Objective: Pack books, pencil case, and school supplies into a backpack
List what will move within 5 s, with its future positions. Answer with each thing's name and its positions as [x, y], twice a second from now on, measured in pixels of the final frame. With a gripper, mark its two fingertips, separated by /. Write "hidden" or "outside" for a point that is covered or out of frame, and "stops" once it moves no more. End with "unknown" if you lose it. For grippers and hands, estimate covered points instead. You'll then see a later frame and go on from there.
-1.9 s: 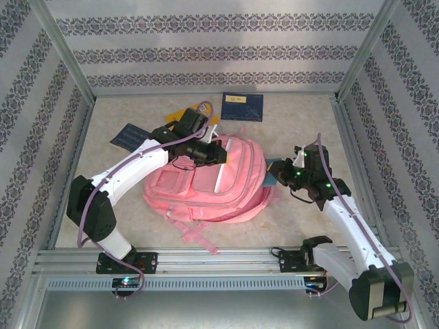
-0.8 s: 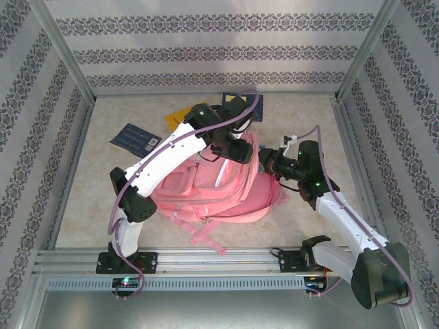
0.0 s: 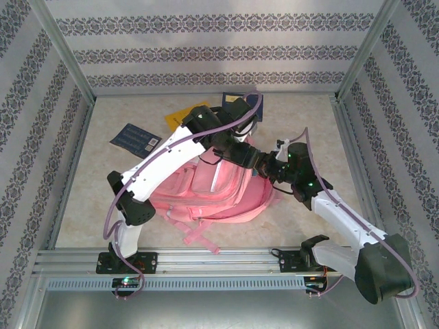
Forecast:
pink backpack: [211, 178] [209, 176] [207, 174] [205, 170] [203, 164] [205, 162] [210, 163] [212, 162] [213, 163] [214, 165] [214, 167]
teal notebook: [252, 163] [251, 161] [251, 159] [246, 161] [235, 169] hidden hidden hidden hidden hidden hidden
robot's left gripper: [230, 147]/[248, 151] [233, 151]/[248, 154] [239, 152]/[239, 152] [212, 125]/[213, 125] [213, 118]/[214, 118] [218, 115]/[218, 115] [219, 114]/[220, 114] [213, 109]/[213, 109] [224, 109]/[225, 109] [256, 144]/[266, 141] [156, 101]/[168, 92]
robot's right gripper: [246, 160]/[247, 162] [244, 159]/[245, 161] [244, 157]/[245, 159] [248, 158]/[249, 159] [235, 166]/[236, 167] [236, 161]/[237, 162] [213, 159]/[214, 160] [206, 143]/[216, 151] [261, 143]/[269, 151] [291, 151]/[302, 160] [273, 152]/[284, 158]

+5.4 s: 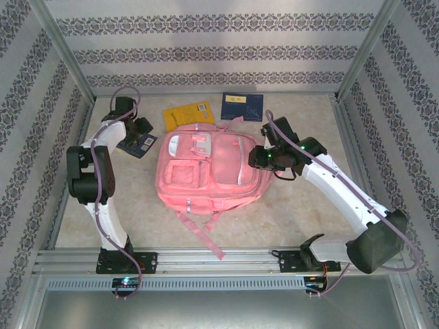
pink backpack: [214, 168] [214, 168] [216, 168] [219, 167] [244, 158] [267, 150] stops
dark blue book with white text and barcode: [132, 141] [134, 143] [135, 162] [135, 182] [157, 189] [180, 189] [181, 190] [179, 191] [178, 193] [178, 192] [191, 171]
robot's left gripper: [130, 136]/[140, 125] [127, 145]/[134, 134] [127, 182]/[132, 172] [128, 192]/[132, 182] [148, 190]/[153, 182] [171, 188]/[180, 180] [152, 197]/[160, 188] [154, 197]/[159, 190] [156, 196]/[159, 192] [158, 194]/[161, 190] [167, 181]/[175, 167]
robot's right gripper: [251, 161]/[259, 162] [230, 166]/[236, 166] [171, 173]/[176, 171] [153, 182]/[157, 181] [194, 173]/[197, 172] [208, 169]/[214, 168] [186, 174]/[197, 171] [184, 183]/[194, 180] [184, 190]/[192, 189] [181, 194]/[186, 194] [193, 175]/[195, 175]

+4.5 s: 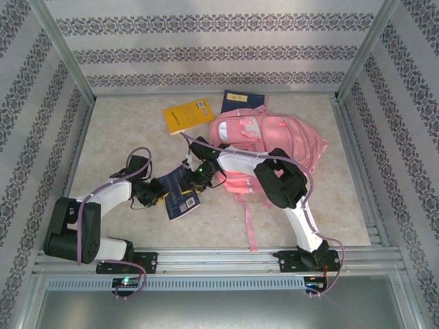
pink backpack: [266, 150] [266, 150] [266, 150] [266, 150] [266, 150] [266, 150] [266, 150] [266, 150] [266, 150] [256, 154] [230, 164]
dark blue book with white text and barcode: [178, 192] [191, 171] [209, 167] [217, 166] [219, 165] [217, 144] [215, 127] [269, 130] [294, 155] [299, 159] [298, 156]
robot's left gripper: [158, 194]/[161, 190] [166, 182]/[175, 168] [193, 158]/[196, 146] [204, 156]/[205, 146] [208, 151]/[208, 150] [201, 134]/[201, 133] [198, 119]/[197, 118] [206, 122]/[208, 115] [240, 137]/[246, 134] [235, 144]/[240, 142] [187, 157]/[192, 155]
robot's right gripper: [181, 194]/[186, 194] [193, 175]/[194, 175] [213, 170]/[214, 171] [221, 170]/[222, 171] [223, 170]/[224, 171] [227, 158]/[232, 163] [220, 138]/[222, 142] [268, 135]/[269, 136] [296, 166]/[297, 168] [299, 163]/[301, 165] [298, 160]/[300, 161]

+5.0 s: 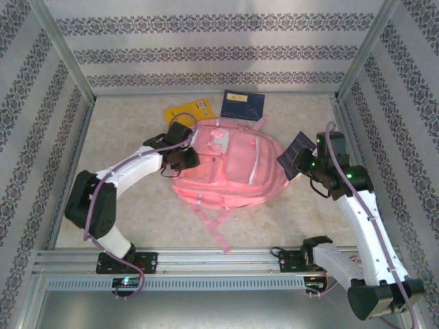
pink backpack: [230, 164] [199, 174] [198, 174] [198, 175] [198, 175] [198, 174] [199, 173] [201, 173] [198, 170] [196, 168] [193, 167]
dark blue book with white text and barcode: [298, 156] [278, 162] [278, 166] [279, 171] [274, 171] [260, 166] [248, 162] [248, 162] [243, 172] [232, 173] [213, 158]
robot's left gripper: [186, 158]/[191, 155] [173, 155]/[184, 152] [214, 163]/[227, 163] [226, 168]/[226, 168] [212, 148]/[213, 148] [204, 143]/[208, 142] [217, 134]/[233, 135] [227, 146]/[234, 148] [219, 138]/[219, 138] [187, 124]/[188, 124] [191, 119]/[191, 119]
robot's right gripper: [297, 160]/[300, 161] [279, 164]/[282, 164] [281, 172]/[283, 173] [281, 176]/[284, 177] [279, 175]/[281, 176] [252, 168]/[253, 169] [244, 160]/[244, 162] [244, 160]/[244, 162] [246, 169]/[246, 170] [244, 181]/[245, 182] [216, 160]/[217, 161]

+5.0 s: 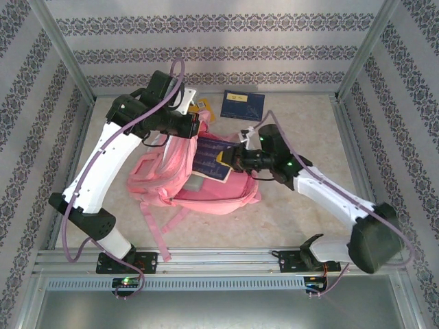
dark blue book with white text and barcode: [213, 158] [205, 162] [198, 166] hidden hidden hidden hidden hidden hidden hidden hidden
yellow book: [189, 116] [189, 116] [189, 116] [189, 116] hidden [189, 114] [201, 115] [223, 122] [254, 144] [276, 171] [282, 189]
navy book with yellow label: [243, 106] [243, 106] [243, 106] [243, 106] [243, 106] [243, 106] [248, 105] [266, 106] [277, 107] stops
robot's left gripper: [190, 119]/[191, 119] [192, 116]/[192, 116] [196, 123]/[196, 123] [210, 145]/[211, 145] [204, 115]/[215, 112] [186, 102]/[193, 98] [195, 110]/[201, 106] [225, 117]/[228, 116] [261, 137]/[262, 137] [281, 170]/[283, 170] [267, 190]/[277, 189]
robot's right gripper: [217, 160]/[218, 161] [187, 162]/[190, 164] [198, 154]/[210, 161] [254, 159]/[262, 166] [267, 167]/[277, 172] [277, 172]/[286, 177] [280, 176]/[289, 180] [284, 175]/[295, 181] [306, 167]/[320, 173] [320, 159]/[331, 168] [296, 162]/[308, 170]

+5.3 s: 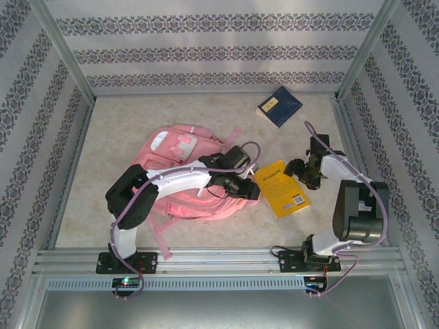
pink backpack: [190, 173] [175, 165] [161, 157] stops
yellow book: [281, 189] [270, 191] [258, 192] [256, 193] [256, 191] [257, 190] [258, 191] [264, 176] [244, 160] [234, 154] [233, 155]
robot's left gripper: [251, 190]/[257, 190] [218, 174]/[223, 174] [228, 180]/[234, 179] [234, 183]/[240, 182] [238, 181]/[241, 180] [238, 182]/[240, 181] [240, 185]/[242, 185] [228, 173]/[237, 170] [204, 157]/[220, 153] [215, 156]/[221, 149] [218, 144]/[218, 140]
robot's right gripper: [288, 175]/[302, 183] [282, 182]/[297, 191] [266, 195]/[277, 202] [267, 198]/[278, 204] [267, 196]/[274, 200] [266, 191]/[273, 197] [258, 188]/[263, 193] [263, 175]/[266, 176] [242, 155]/[243, 157] [235, 152]/[235, 154] [235, 154]/[235, 155]

